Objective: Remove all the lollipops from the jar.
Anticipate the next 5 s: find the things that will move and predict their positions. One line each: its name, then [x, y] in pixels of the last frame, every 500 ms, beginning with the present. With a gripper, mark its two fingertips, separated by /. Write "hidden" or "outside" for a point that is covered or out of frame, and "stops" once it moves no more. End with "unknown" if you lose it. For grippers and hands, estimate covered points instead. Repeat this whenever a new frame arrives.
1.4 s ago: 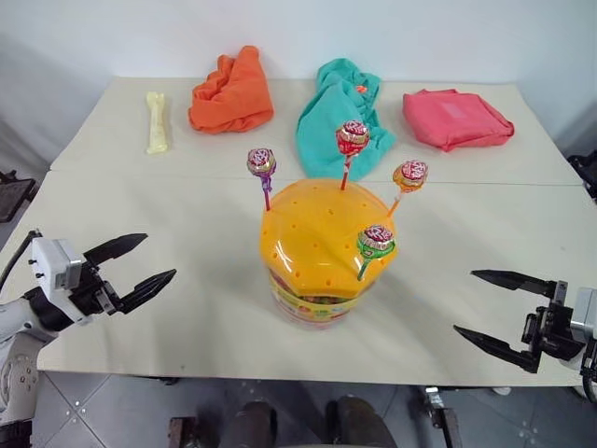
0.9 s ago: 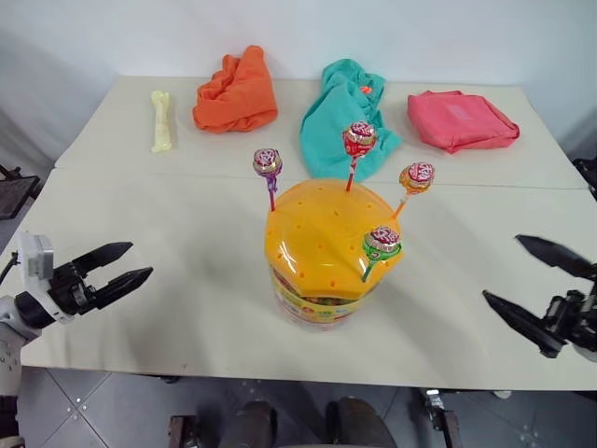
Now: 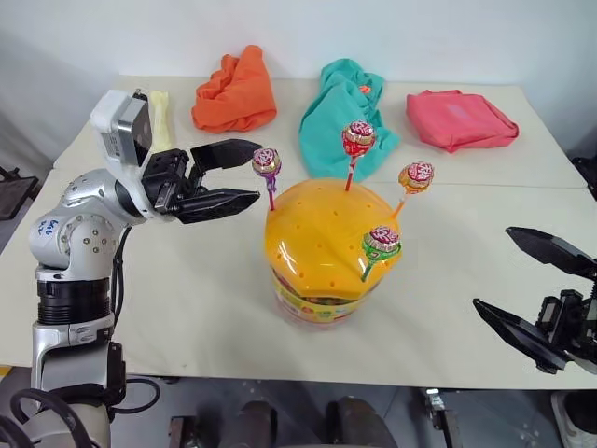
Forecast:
purple lollipop: [268, 172] [280, 167] [186, 158] [150, 202] [137, 258] [126, 302] stops
orange lollipop: [412, 185] [419, 184] [398, 182] [398, 182] [405, 184] [412, 184] [466, 140] [506, 213] [501, 281] [477, 277] [458, 274]
green lollipop: [380, 249] [387, 250] [363, 249] [363, 250] [371, 250] [377, 250] [380, 251] [374, 250] [370, 249] [374, 249] [378, 250]
red lollipop: [356, 148] [367, 148] [343, 147] [343, 147] [351, 147] [358, 147] [365, 147] [357, 146] [351, 146] [356, 146] [359, 147]
left gripper: [262, 147]/[260, 194] [277, 168]/[279, 182] [184, 161]/[187, 166] [162, 170]/[165, 183] [165, 185]/[169, 209] [170, 194]/[174, 229] [190, 199]/[188, 239] [207, 235]/[197, 278] [210, 250]/[197, 293] [204, 241]/[191, 282] [199, 234]/[187, 273]
right gripper: [506, 230]/[473, 300] [502, 222]/[468, 289] [485, 219]/[456, 286] [461, 203]/[436, 269] [436, 184]/[413, 247] [409, 173]/[394, 225] [448, 135]/[442, 153] [495, 207]/[490, 214] [481, 269]/[476, 288] [421, 251]/[416, 297] [352, 253]/[362, 311]

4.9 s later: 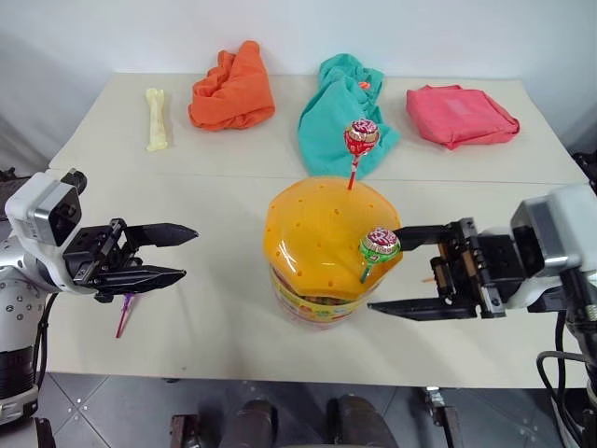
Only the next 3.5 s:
green lollipop: [378, 250] [387, 238] [470, 240] [504, 264] [503, 284] [500, 282] [491, 277] [496, 278]
red lollipop: [359, 147] [358, 140] [361, 140] [363, 141] [366, 141] [362, 139] [363, 118] [516, 203]
left gripper: [199, 234]/[187, 273] [201, 231]/[189, 270] [215, 235]/[202, 278] [221, 234]/[209, 279] [207, 215]/[202, 254] [201, 203]/[201, 239] [205, 204]/[204, 240] [234, 250]/[224, 296]
right gripper: [373, 237]/[368, 305] [358, 245]/[361, 265] [456, 244]/[454, 250] [505, 260]/[494, 272] [449, 198]/[440, 223] [363, 156]/[358, 184] [341, 146]/[339, 152] [512, 217]/[508, 220]

